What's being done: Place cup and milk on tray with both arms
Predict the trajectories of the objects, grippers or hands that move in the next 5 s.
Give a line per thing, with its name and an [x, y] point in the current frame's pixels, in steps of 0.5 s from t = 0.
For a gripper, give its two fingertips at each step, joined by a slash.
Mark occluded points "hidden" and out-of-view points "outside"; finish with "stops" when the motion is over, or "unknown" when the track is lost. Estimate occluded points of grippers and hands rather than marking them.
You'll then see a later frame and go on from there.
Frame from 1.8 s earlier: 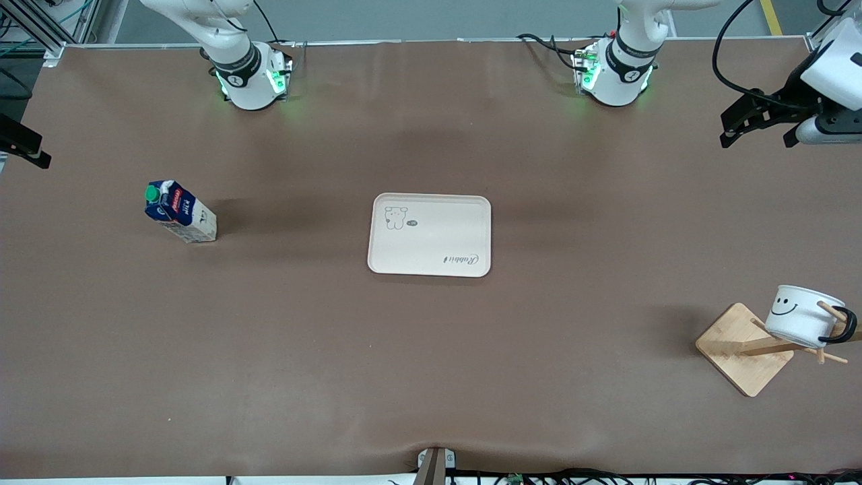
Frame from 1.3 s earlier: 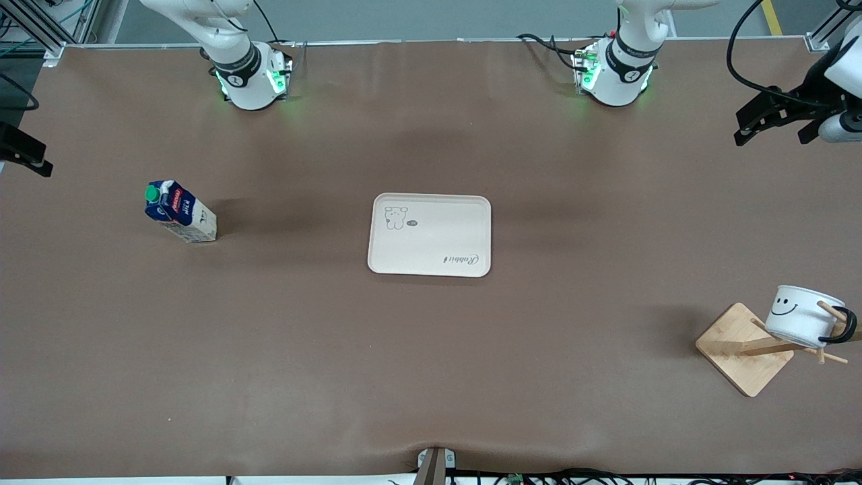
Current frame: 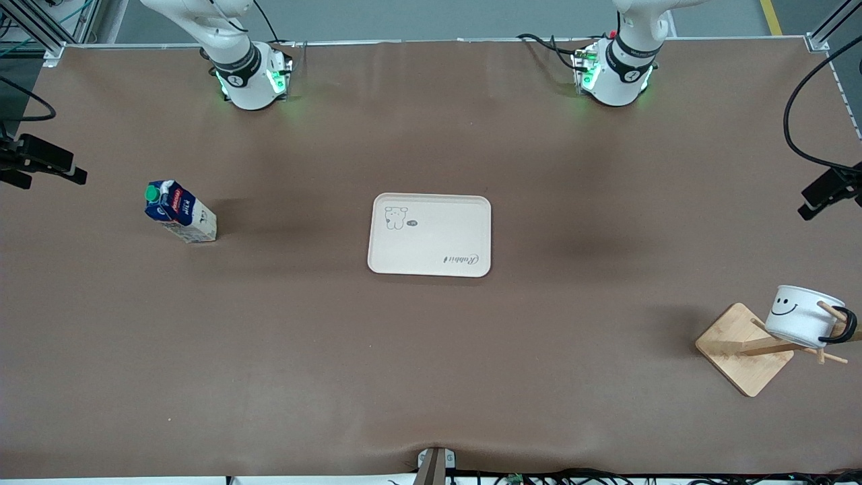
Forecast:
white smiley cup: [805, 315] [805, 315] [805, 315] [805, 316] [806, 318] [808, 319] [802, 313] [781, 302] [729, 287] [648, 273] [560, 256]
robot's left gripper: [803, 215]/[856, 204] [811, 243]/[858, 230] [799, 280]/[840, 267] [789, 307]/[822, 296] [785, 309]/[809, 302] [787, 309]/[795, 307] [781, 309]/[785, 308] [760, 291]/[764, 291] [716, 276]/[720, 276] [632, 265]/[636, 264] [544, 252]/[547, 251]
robot's right gripper: [32, 183]/[84, 179] [47, 183]/[97, 179] [61, 181]/[110, 175] [55, 193]/[110, 188] [48, 198]/[103, 193] [51, 198]/[105, 194] [60, 205]/[113, 201] [60, 206]/[112, 201] [64, 205]/[116, 200] [83, 214]/[130, 212] [90, 213]/[133, 213]

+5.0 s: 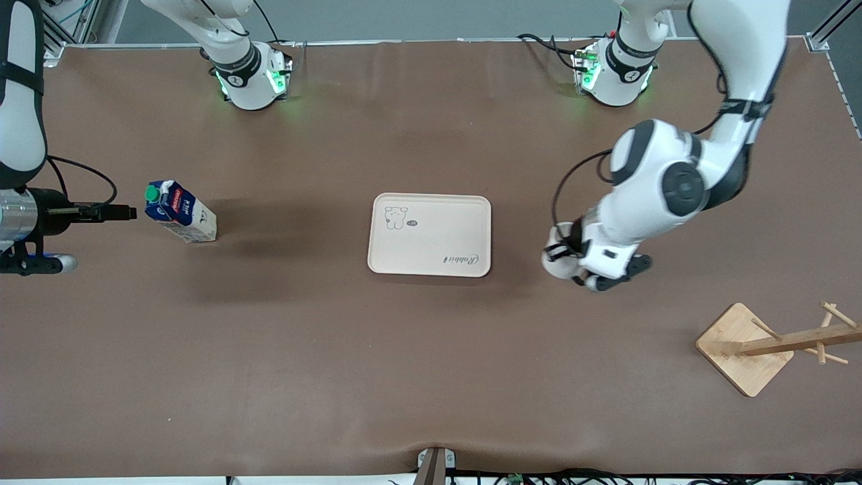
white smiley cup: [564, 257] [524, 244] [484, 230] [471, 224] stops
blue and white milk carton: [182, 212] [182, 212] [182, 212] [182, 212] [182, 212] [189, 213] [200, 216] [226, 219] [299, 224] [361, 228] [384, 222]
robot's left gripper: [553, 254]/[556, 252] [480, 242]/[483, 240] [457, 233]/[459, 231] [453, 234]/[456, 231] [444, 251]/[462, 229] [463, 279]/[486, 249] [545, 287]/[573, 256] [636, 274]/[672, 248] [703, 250]/[747, 232] [745, 228]/[794, 215] [754, 197]/[808, 184]
robot's right gripper: [90, 213]/[133, 213] [94, 214]/[136, 216] [118, 220]/[157, 227] [118, 202]/[159, 207] [131, 201]/[170, 203] [146, 197]/[179, 199] [164, 190]/[184, 191] [198, 192]/[221, 192] [284, 196]/[306, 195] [347, 211]/[367, 209] [363, 199]/[383, 198]

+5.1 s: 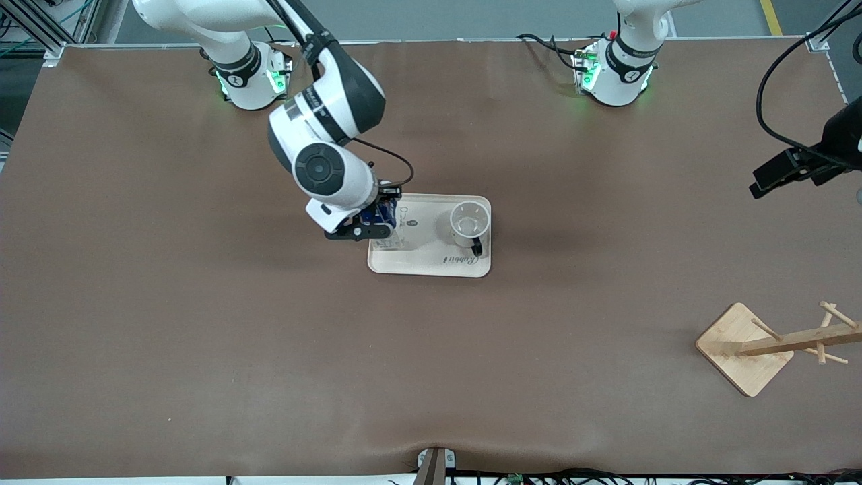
robot's left gripper: [755, 192]/[810, 180] [737, 166]/[794, 156] [731, 161]/[790, 155] [732, 161]/[790, 155] [728, 163]/[786, 158] stops
robot's right gripper: [368, 198]/[388, 197] [382, 198]/[401, 198] [374, 196]/[412, 195] [374, 203]/[415, 203] [326, 182]/[372, 191] [273, 190]/[319, 205] [180, 172]/[234, 177] [107, 160]/[159, 154] [49, 175]/[105, 162] stops

